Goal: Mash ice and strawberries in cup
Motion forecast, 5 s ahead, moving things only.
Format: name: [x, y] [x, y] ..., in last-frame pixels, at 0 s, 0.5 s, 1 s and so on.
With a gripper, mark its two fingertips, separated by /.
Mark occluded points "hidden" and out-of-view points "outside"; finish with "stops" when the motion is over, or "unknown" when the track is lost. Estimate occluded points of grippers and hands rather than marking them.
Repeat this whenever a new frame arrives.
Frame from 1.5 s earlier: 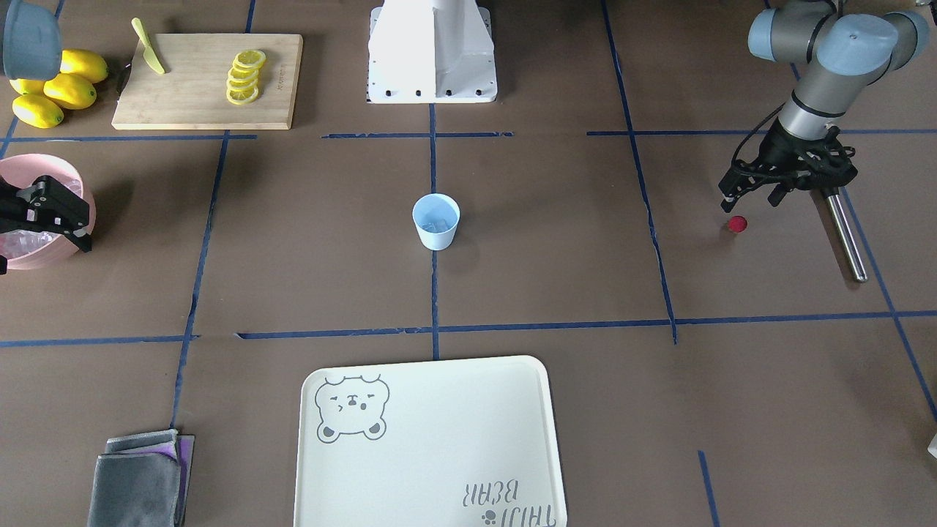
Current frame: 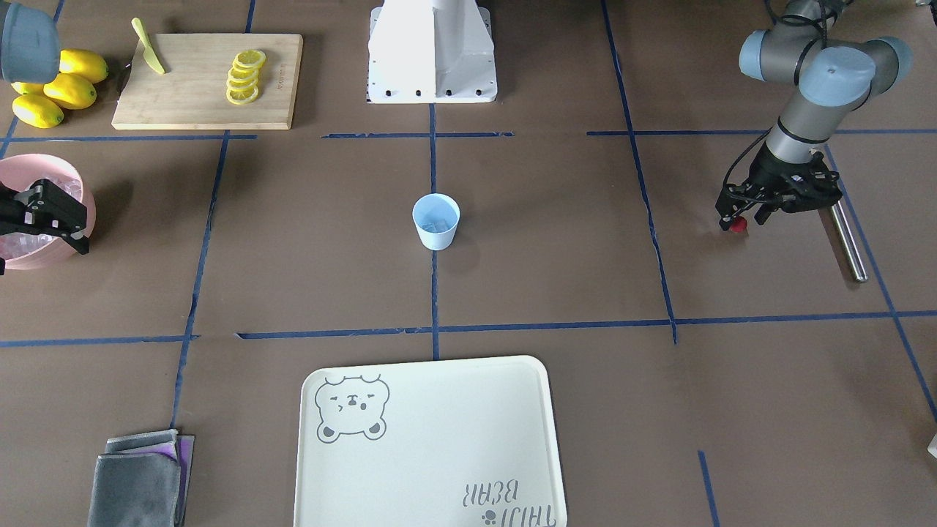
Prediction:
red strawberry: [736, 224] [736, 224] [736, 224] [736, 224] [696, 223] [652, 223] [546, 210] [476, 204] [458, 209] [441, 213] [438, 216]
robot's left gripper: [757, 221]/[722, 226] [753, 224]/[723, 229] [749, 228]/[723, 232] [742, 226]/[727, 228] [738, 219]/[724, 220] [681, 230]/[665, 232] [539, 205]/[523, 208] [464, 210]/[448, 213] [453, 223]/[437, 226] [447, 215]/[431, 219] [445, 211]/[427, 214]
robot's right gripper: [84, 248]/[7, 268] [83, 249]/[6, 268] [83, 249]/[6, 268] [84, 248]/[7, 268] [73, 248]/outside outside outside outside outside stops

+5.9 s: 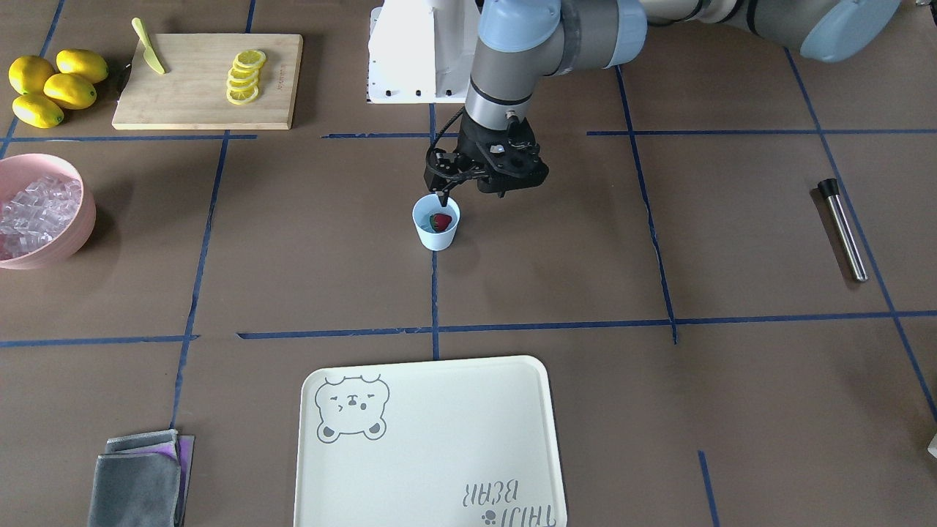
robot's left gripper: [498, 193]/[445, 201] [607, 194]/[553, 198] [737, 201]/[680, 202] [853, 195]/[795, 194] [872, 227]/[819, 225] [880, 242]/[831, 241] [883, 246]/[835, 245] [882, 250]/[834, 251] stops

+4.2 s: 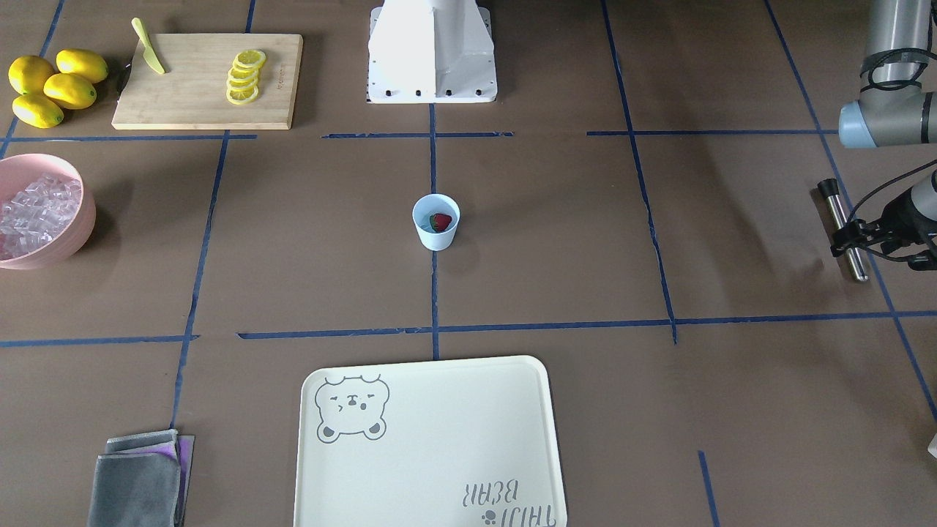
steel muddler with black tip: [842, 230] [842, 230] [842, 230] [842, 230] [842, 230] [843, 230] [847, 231] [851, 232] [854, 233] [849, 231] [798, 220]
robot's left gripper: [881, 251]/[834, 252] [880, 252]/[833, 253] [878, 258]/[832, 258] [864, 253]/[820, 251] [866, 250]/[822, 248] [872, 252]/[828, 251] [868, 252]/[831, 252] [856, 254]/[840, 254] [870, 256]/[856, 256] [863, 258]/[846, 255] [830, 241]/[811, 235]

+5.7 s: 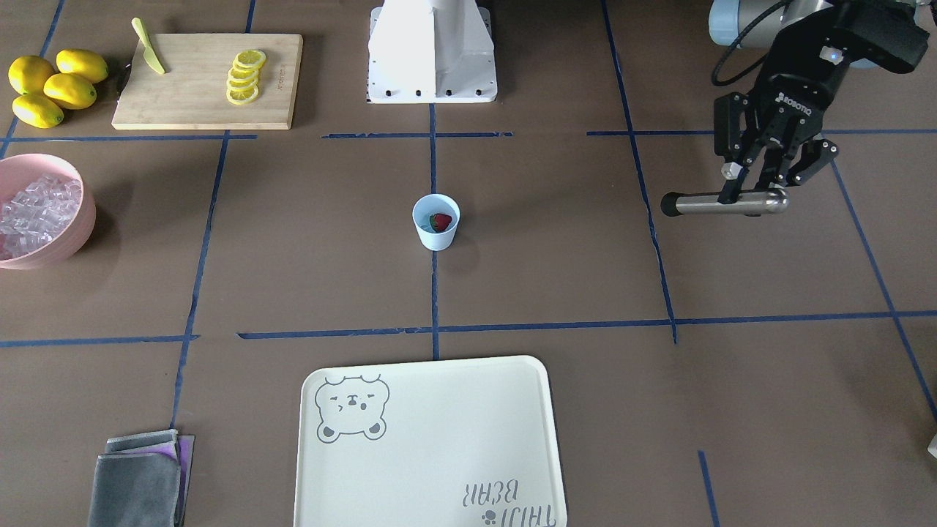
steel muddler with black tip: [723, 203] [614, 168] [508, 134] [471, 121] [446, 127] [440, 167] [438, 180] [437, 192] [437, 204] [437, 202] [431, 174]
robot's left gripper: [744, 217]/[723, 207] [656, 168]/[633, 159] [516, 128]/[495, 120] [465, 114]/[447, 103] [450, 123]/[433, 111] [441, 165]/[425, 153] [445, 183]/[430, 171] [439, 191]/[424, 179] [439, 202]/[424, 191] [443, 212]/[428, 201] [438, 200]/[423, 188]

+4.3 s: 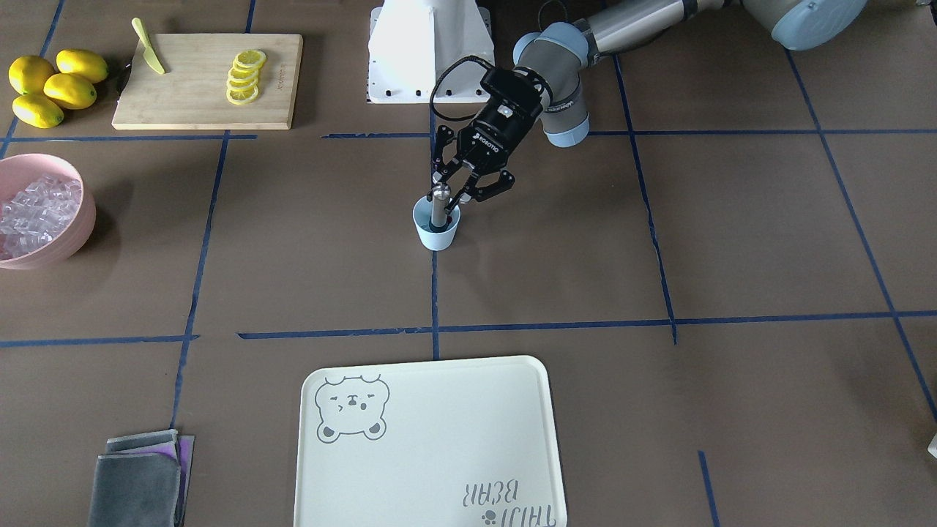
steel muddler with black tip: [439, 211] [433, 183] [427, 155] [510, 169] [620, 197] [731, 224] [772, 221] [810, 217] [849, 213] stops
robot's left gripper: [442, 210]/[427, 199] [441, 208]/[426, 197] [430, 167]/[414, 153] [465, 149]/[446, 134] [597, 241]/[579, 230] [742, 257]/[728, 253] [816, 225]/[803, 224] [849, 227]/[835, 226] [865, 237]/[852, 238] [856, 245]/[842, 246] [845, 242]/[831, 243]

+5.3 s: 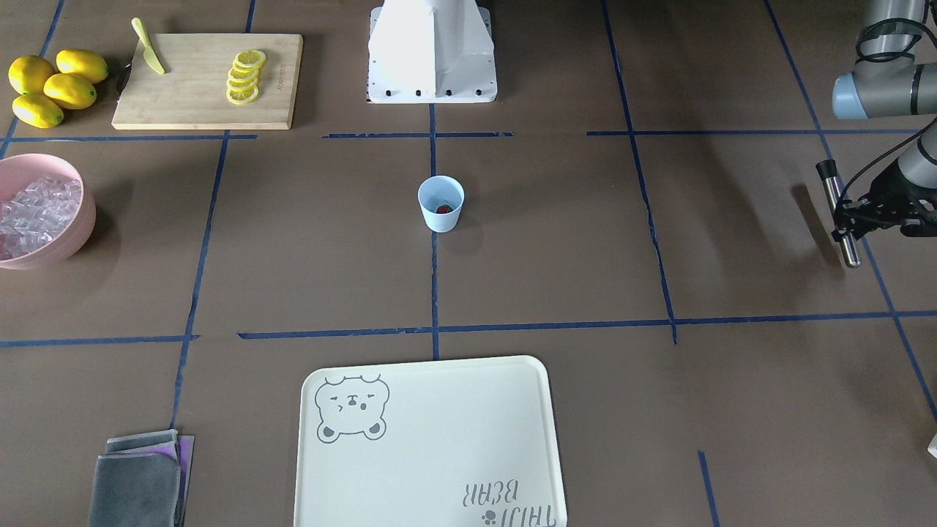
robot's left gripper: [849, 238]/[835, 238] [852, 237]/[837, 237] [873, 235]/[827, 233] [912, 229]/[863, 224] outside outside stops

